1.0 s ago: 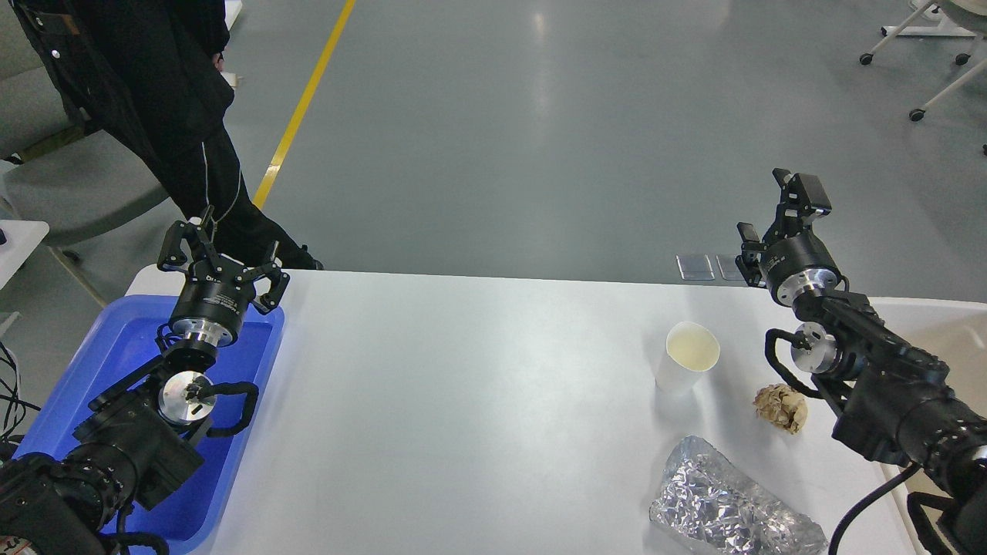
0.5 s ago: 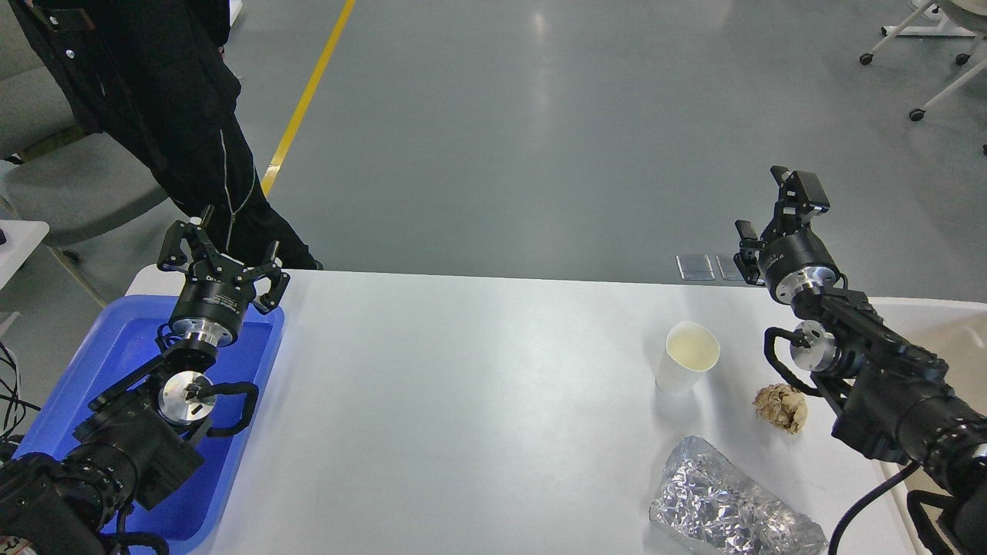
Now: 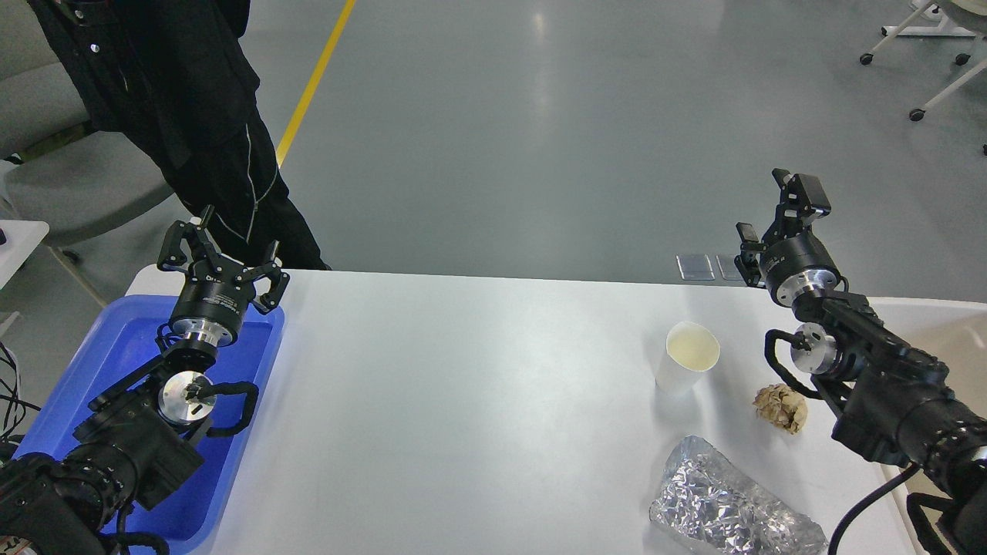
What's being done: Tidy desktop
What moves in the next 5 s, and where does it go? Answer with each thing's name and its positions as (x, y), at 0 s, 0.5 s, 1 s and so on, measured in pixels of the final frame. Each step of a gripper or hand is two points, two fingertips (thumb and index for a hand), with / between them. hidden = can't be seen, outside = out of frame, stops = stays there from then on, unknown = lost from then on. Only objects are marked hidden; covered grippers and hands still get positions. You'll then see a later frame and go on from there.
white paper cup: (686, 359) (686, 359) (686, 359) (686, 359) (686, 359) (686, 359) (685, 359) (684, 359) (685, 358) (694, 350) (719, 321)
human hand on the left: outside outside outside (211, 22)/(223, 37) (187, 31)/(203, 46) (207, 28)/(221, 42) outside outside outside outside outside
passer-by's hand: outside outside outside outside outside outside outside outside (925, 28)/(934, 35) (944, 21)/(952, 30) outside
robot's right gripper: (791, 168)/(756, 217) (789, 170)/(755, 219) (804, 175)/(769, 224) (818, 170)/(783, 223) (781, 228)/(796, 272) (724, 306)/(770, 316) (713, 321)/(764, 324) (696, 329)/(745, 331) (694, 335)/(718, 336) (704, 340)/(704, 340) (725, 308)/(725, 308)

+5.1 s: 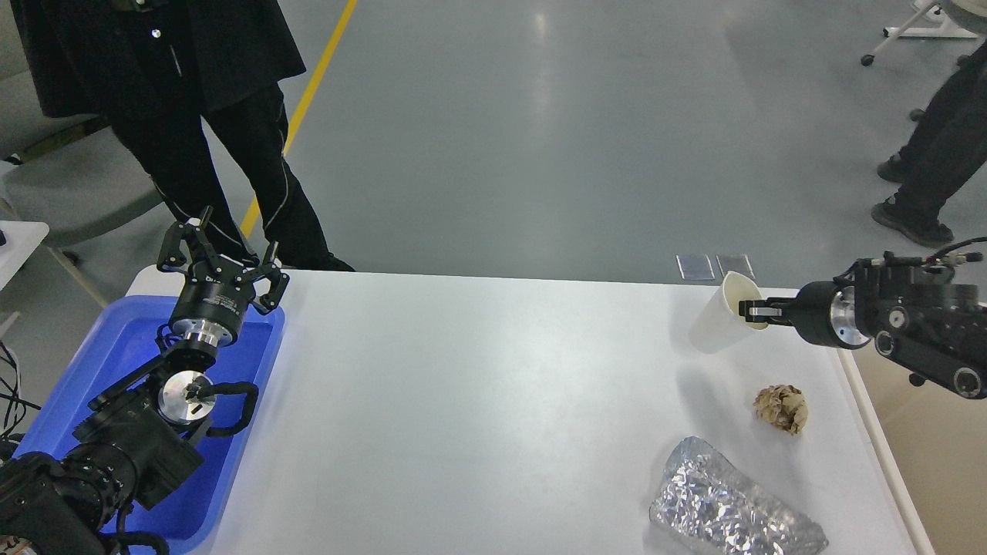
white paper cup: (725, 313) (777, 229) (833, 207) (947, 256) (978, 349) (979, 392) (977, 418) hidden hidden hidden hidden
human hand on the left: outside outside outside (142, 0)/(156, 11) (134, 6)/(164, 22) (156, 3)/(183, 17) (218, 0)/(228, 8) outside outside outside outside
human hand on the right: outside outside (160, 11)/(165, 23) (159, 0)/(171, 5) (171, 8)/(184, 15) (185, 11)/(204, 18) (246, 2)/(260, 7) outside outside outside outside
robot's right gripper: (732, 298)/(732, 298) (787, 203)/(787, 203) (841, 182)/(841, 182) outside outside outside outside outside outside (984, 273)/(943, 326) (881, 213)/(827, 256)

